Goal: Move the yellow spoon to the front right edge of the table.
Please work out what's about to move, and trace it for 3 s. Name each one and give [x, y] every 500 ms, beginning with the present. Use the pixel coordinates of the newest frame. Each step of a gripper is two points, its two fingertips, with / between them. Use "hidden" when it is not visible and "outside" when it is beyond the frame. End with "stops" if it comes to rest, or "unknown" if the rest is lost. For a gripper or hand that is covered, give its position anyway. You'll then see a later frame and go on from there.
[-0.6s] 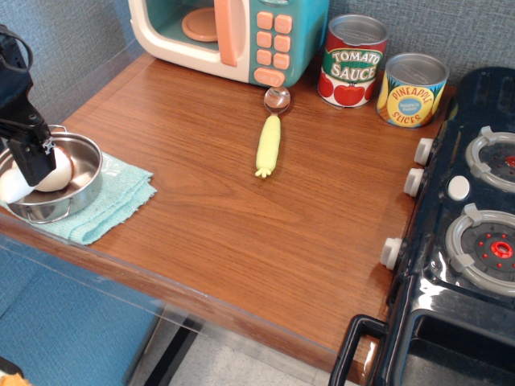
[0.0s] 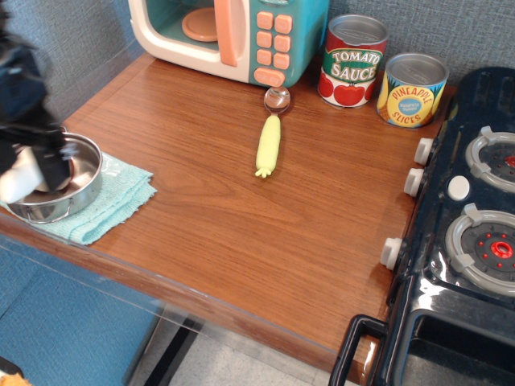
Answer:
yellow-handled spoon: [271, 133] [271, 133] [273, 137] [277, 146] [281, 167] [286, 218] [288, 226]
black robot gripper: [0, 171]/[56, 189] [154, 171]/[210, 183] [249, 170]/[299, 178] [257, 168]/[290, 174] [255, 188]/[287, 198] [253, 243]/[289, 258] [235, 237]/[288, 257]

